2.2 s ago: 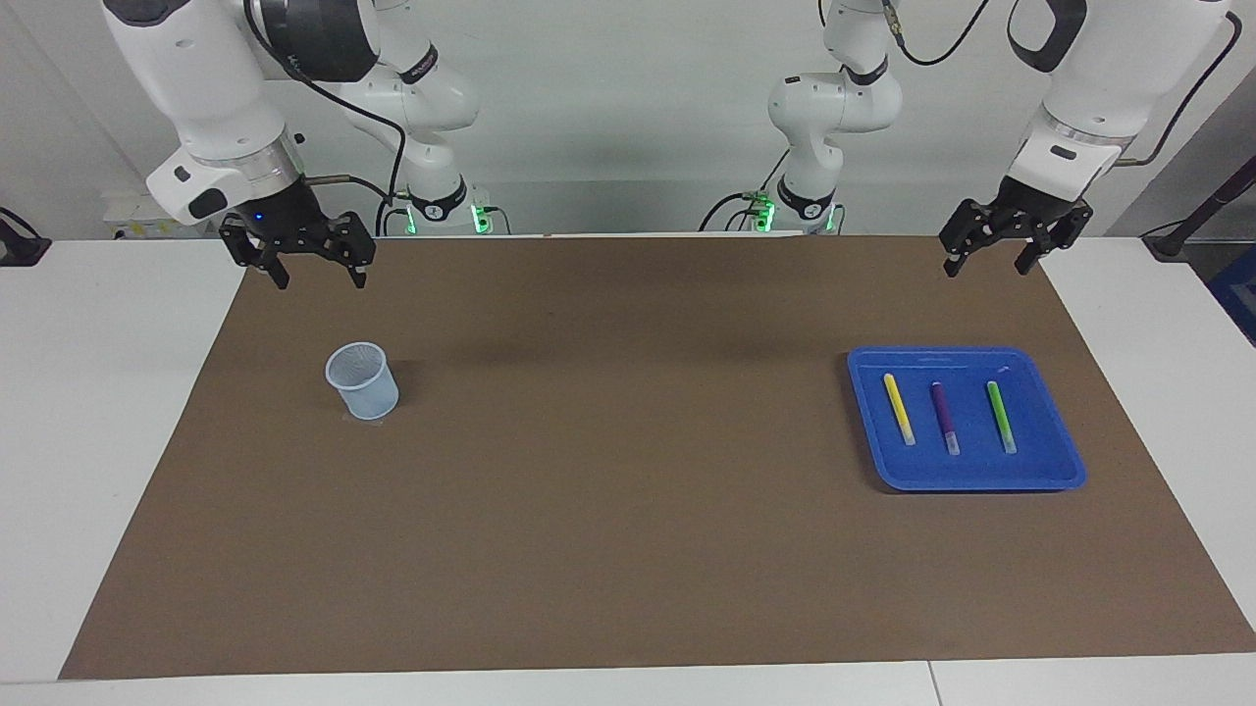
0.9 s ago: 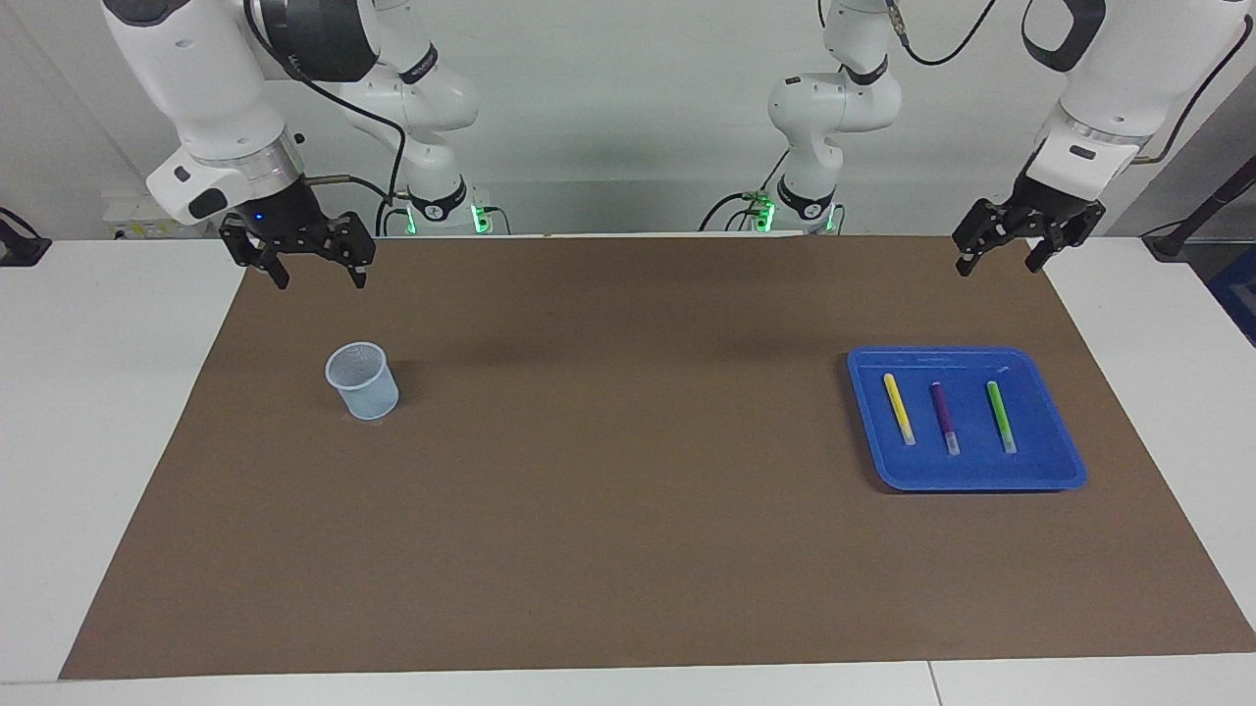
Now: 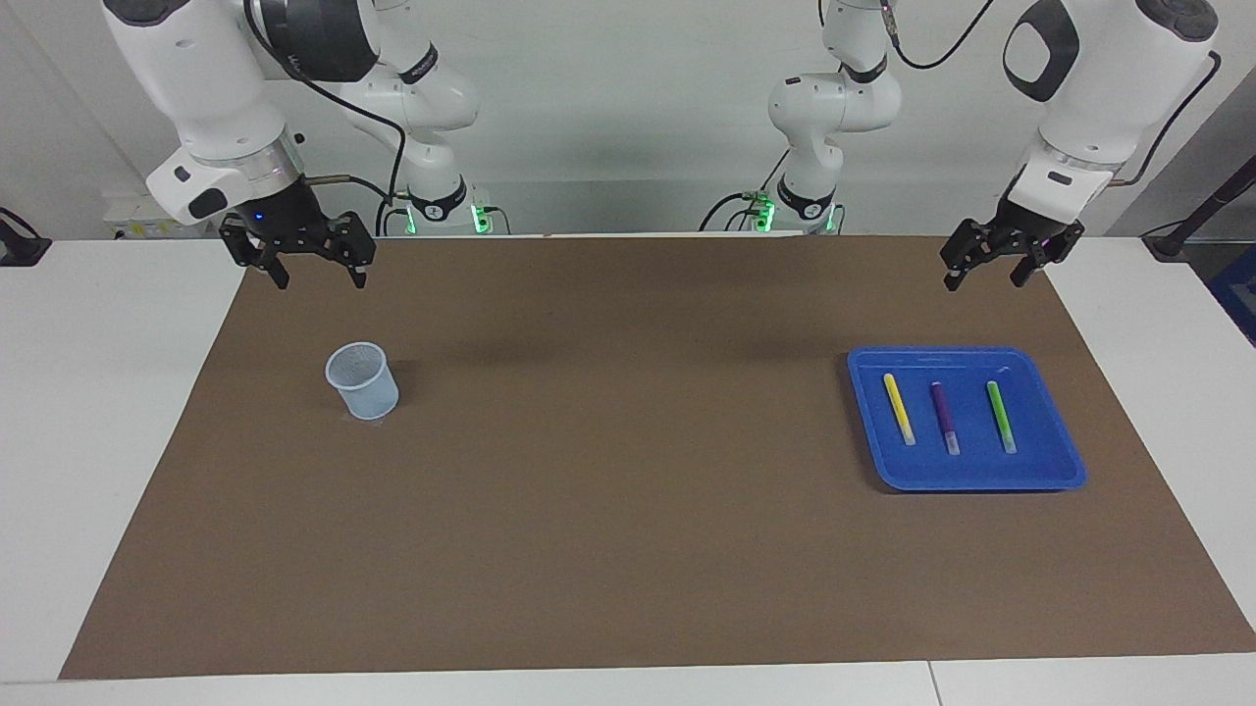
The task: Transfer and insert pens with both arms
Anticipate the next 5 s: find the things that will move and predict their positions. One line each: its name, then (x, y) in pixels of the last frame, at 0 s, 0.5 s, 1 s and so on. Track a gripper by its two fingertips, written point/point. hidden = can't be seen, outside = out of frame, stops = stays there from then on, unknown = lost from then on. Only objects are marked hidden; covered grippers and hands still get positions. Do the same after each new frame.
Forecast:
yellow pen: (899, 410) (899, 410) (899, 410) (899, 410) (899, 410) (898, 410) (895, 410) (895, 409) (890, 404) (868, 384) (828, 357)
robot's left gripper: (953, 285)/(1014, 281) (926, 303)/(983, 299) (905, 342)/(958, 338) (893, 381)/(944, 377) (880, 413)/(927, 409) (881, 418)/(919, 415) (892, 422)/(901, 421) (893, 423)/(902, 422) (891, 417)/(898, 415) (878, 402)/(881, 398) (831, 367)/(831, 359)
robot's right gripper: (287, 284)/(359, 283) (287, 284)/(359, 283) (287, 284)/(359, 283) (287, 284)/(359, 283) (287, 284)/(359, 283) (287, 284)/(359, 283) (287, 284)/(359, 283) (289, 283)/(361, 282) (317, 275)/(387, 272) (388, 311)/(448, 302) (461, 308)/(516, 302)

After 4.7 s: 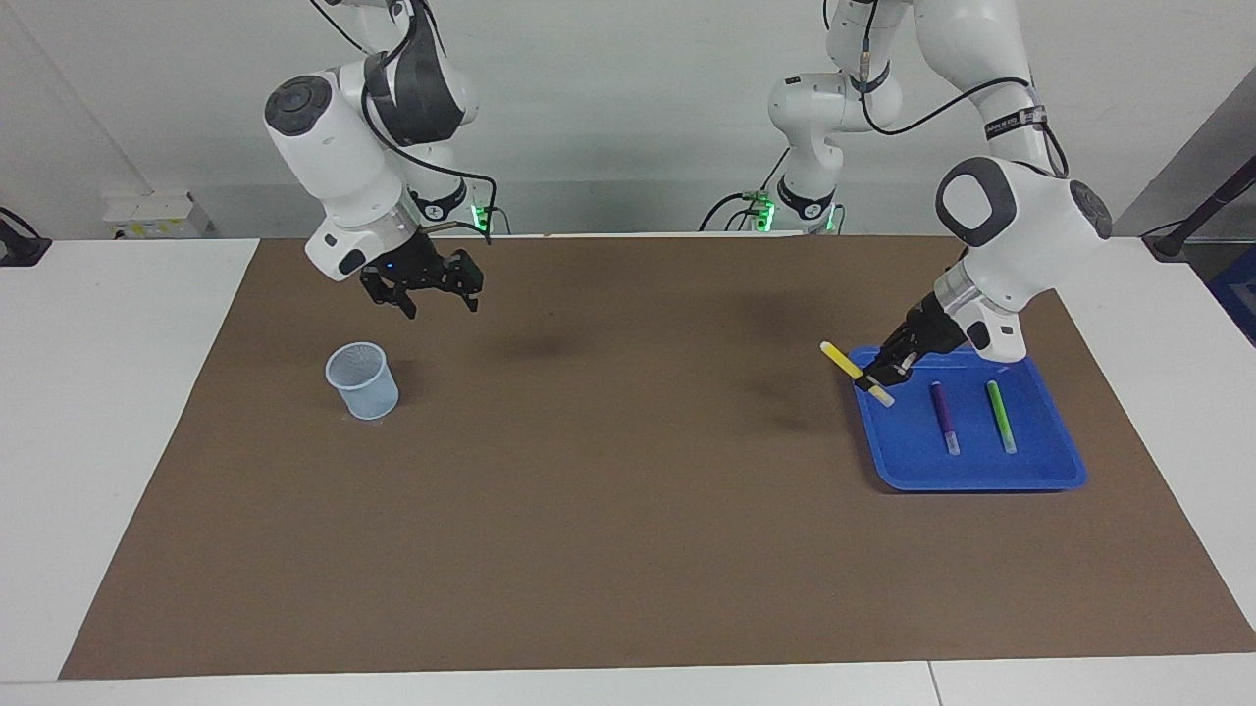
yellow pen: (858, 373) (809, 346) (782, 321) (765, 310) stops
robot's left gripper: (862, 387)/(865, 381) (817, 360)/(817, 352) (790, 335)/(790, 326) (773, 323)/(772, 314) stops
robot's right gripper: (416, 314)/(473, 308) (483, 304)/(534, 298) (587, 300)/(629, 301) (665, 273)/(707, 266) (714, 284)/(756, 273) (728, 305)/(767, 296) (743, 302)/(769, 296) (744, 308)/(760, 304) (747, 311)/(755, 309) (740, 311)/(766, 304) (751, 312)/(753, 311)

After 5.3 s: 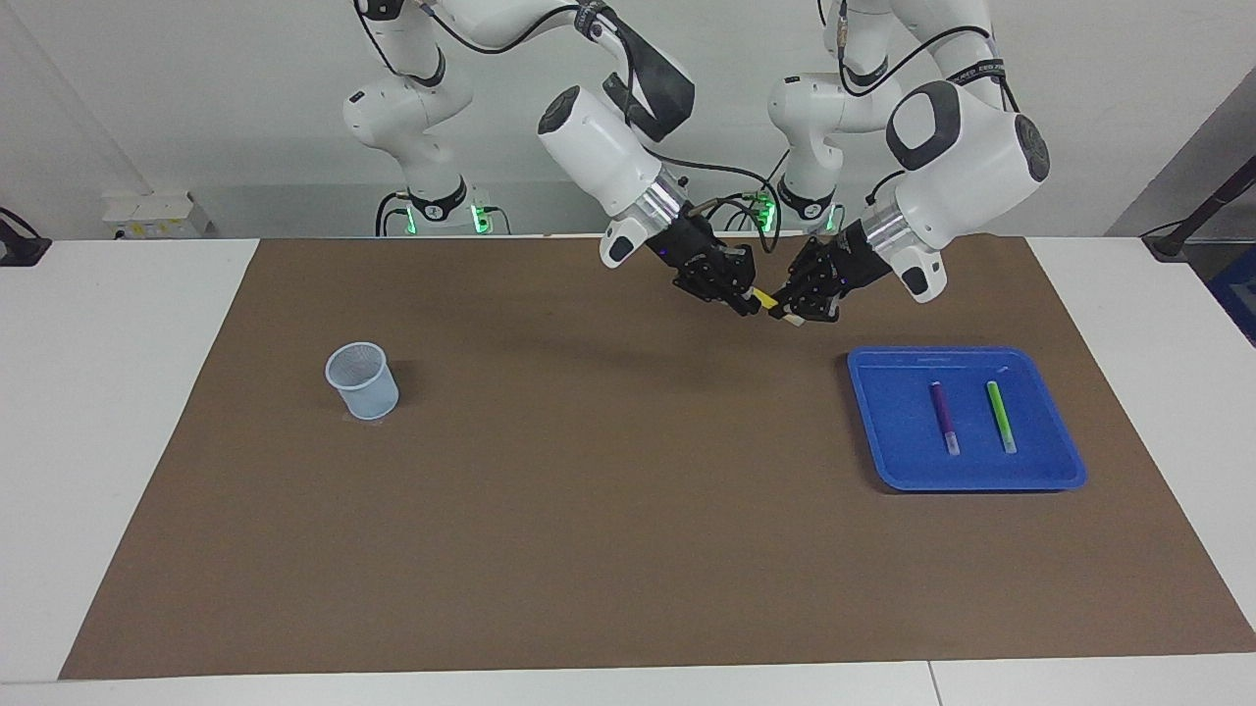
yellow pen: (767, 302) (767, 302) (767, 302) (767, 302) (759, 304) (684, 311) (507, 317) (394, 328) (360, 346) (355, 363) (364, 373)
robot's left gripper: (774, 315)/(774, 306) (774, 315)/(773, 306) (774, 315)/(773, 306) (775, 314)/(774, 306) (774, 315)/(773, 305) (778, 314)/(776, 284) (801, 311)/(821, 297) (894, 320)/(927, 318) (946, 333)/(978, 336) (961, 369)/(991, 371) (955, 403)/(984, 405)
robot's right gripper: (749, 312)/(756, 310) (747, 299)/(783, 288) (754, 301)/(774, 296) (757, 303)/(766, 300) (757, 303)/(766, 301) (685, 324)/(695, 321) (500, 319)/(511, 314) (376, 340)/(387, 333) (354, 357)/(364, 350) (351, 363)/(360, 356) (345, 368)/(372, 348)

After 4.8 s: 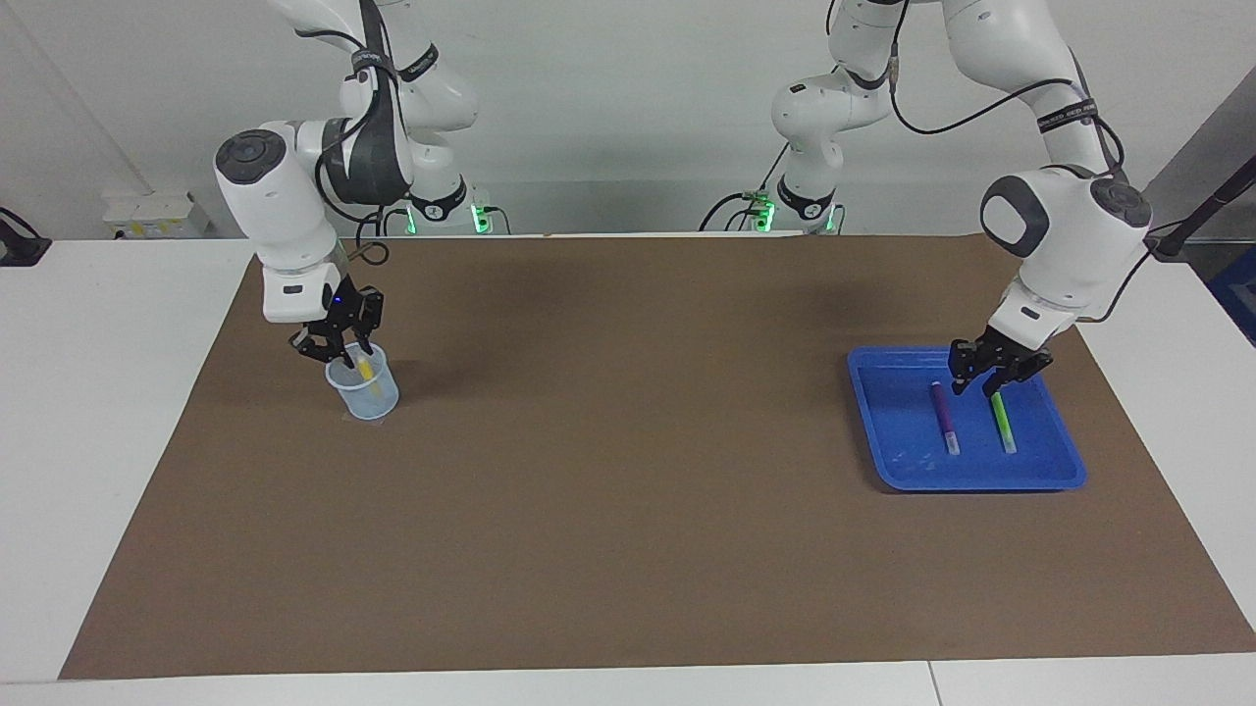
purple pen: (944, 418) (944, 418) (944, 418) (945, 418) (952, 417) (950, 397) (908, 355) (861, 325) (807, 318) (779, 300) (771, 294)
robot's left gripper: (959, 391)/(988, 393) (949, 418)/(980, 420) (944, 431)/(972, 432) (946, 439)/(968, 440) (953, 439)/(962, 439) (952, 421)/(961, 421) (916, 381)/(922, 378) (873, 350)/(875, 343) (820, 339)/(820, 331) (794, 320)/(794, 311) (787, 312)/(787, 303)
robot's right gripper: (352, 365)/(367, 354) (357, 362)/(405, 326) (461, 319)/(513, 291) (535, 297)/(585, 279) (605, 289)/(653, 276) (636, 293)/(683, 282) (637, 293)/(683, 282) (637, 293)/(683, 283) (639, 291)/(685, 283) (669, 279)/(713, 273) (710, 268)/(755, 255)

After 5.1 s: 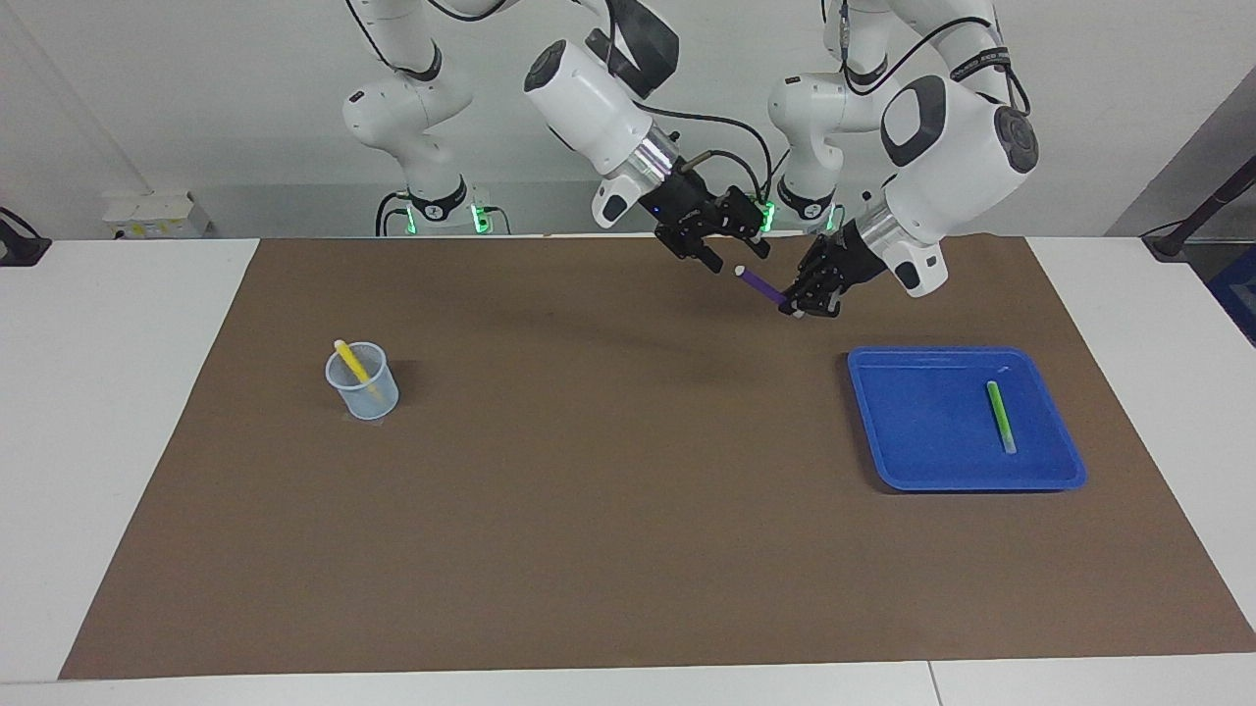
purple pen: (769, 292) (764, 290) (763, 288) (763, 288) (763, 288) (749, 293) (678, 312) (552, 312) (399, 316) (369, 351) (360, 363)
robot's left gripper: (784, 311)/(785, 303) (780, 310)/(780, 302) (780, 309)/(781, 300) (781, 307)/(781, 299) (781, 307)/(781, 299) (782, 314)/(782, 292) (789, 318)/(799, 279) (844, 316)/(879, 299) (921, 312)/(973, 311) (964, 342)/(1023, 349) (970, 372)/(1028, 380)
robot's right gripper: (723, 269)/(766, 255) (736, 288)/(771, 278) (746, 287)/(766, 282) (749, 288)/(764, 283) (752, 287)/(761, 285) (748, 291)/(758, 288) (672, 318)/(682, 314) (541, 311)/(552, 305) (393, 321)/(403, 313) (362, 360)/(371, 352) (355, 366)/(363, 358)

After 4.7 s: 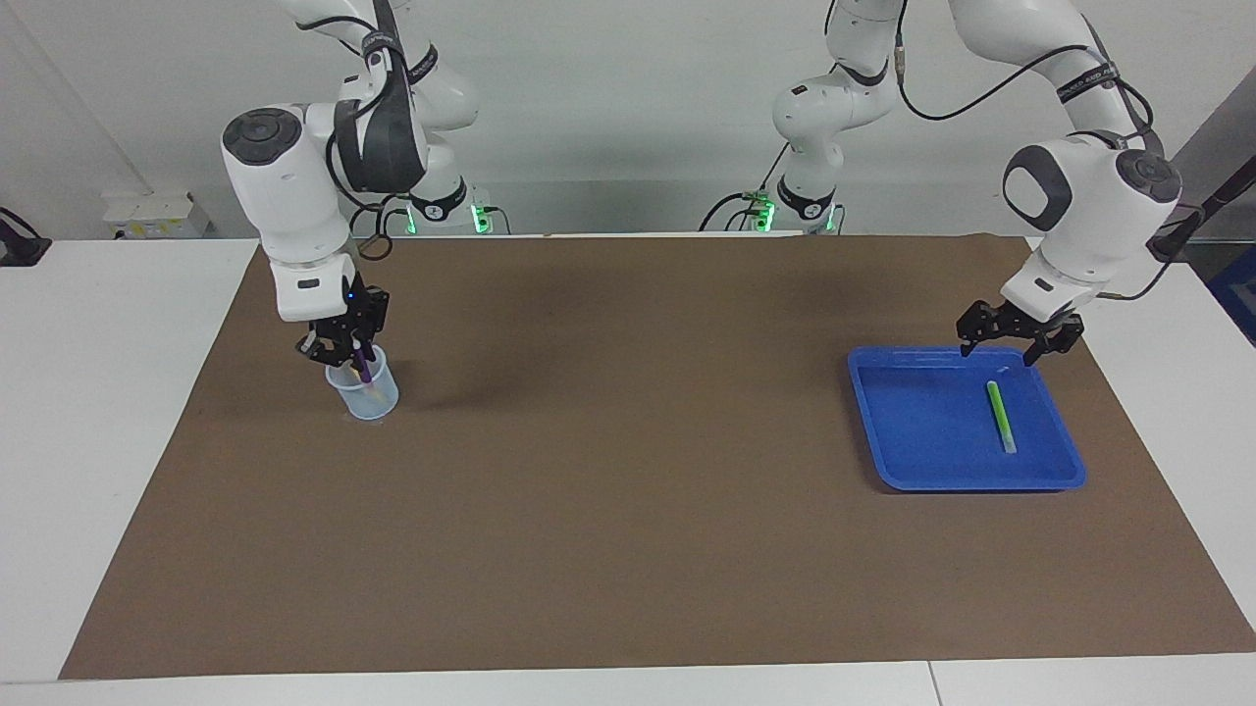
green pen: (1001, 416) (1001, 416) (1001, 416) (1001, 416) (1001, 416) (1002, 417) (999, 413) (983, 400) (940, 366) (876, 341) (822, 315)
robot's left gripper: (968, 354)/(1027, 362) (973, 386)/(1030, 394) (968, 411)/(1023, 419) (981, 417)/(1038, 424) (978, 430)/(1028, 436) (1001, 438)/(1013, 440) (1000, 438)/(1013, 439) (986, 425)/(997, 424) (945, 392)/(954, 388) (892, 365)/(895, 358) (828, 344)/(829, 335)
robot's right gripper: (359, 369)/(368, 361) (354, 360)/(363, 352) (349, 358)/(357, 350) (346, 363)/(373, 340) (405, 345)/(438, 315) (501, 319)/(539, 298) (572, 306)/(613, 290) (604, 297)/(650, 284) stops

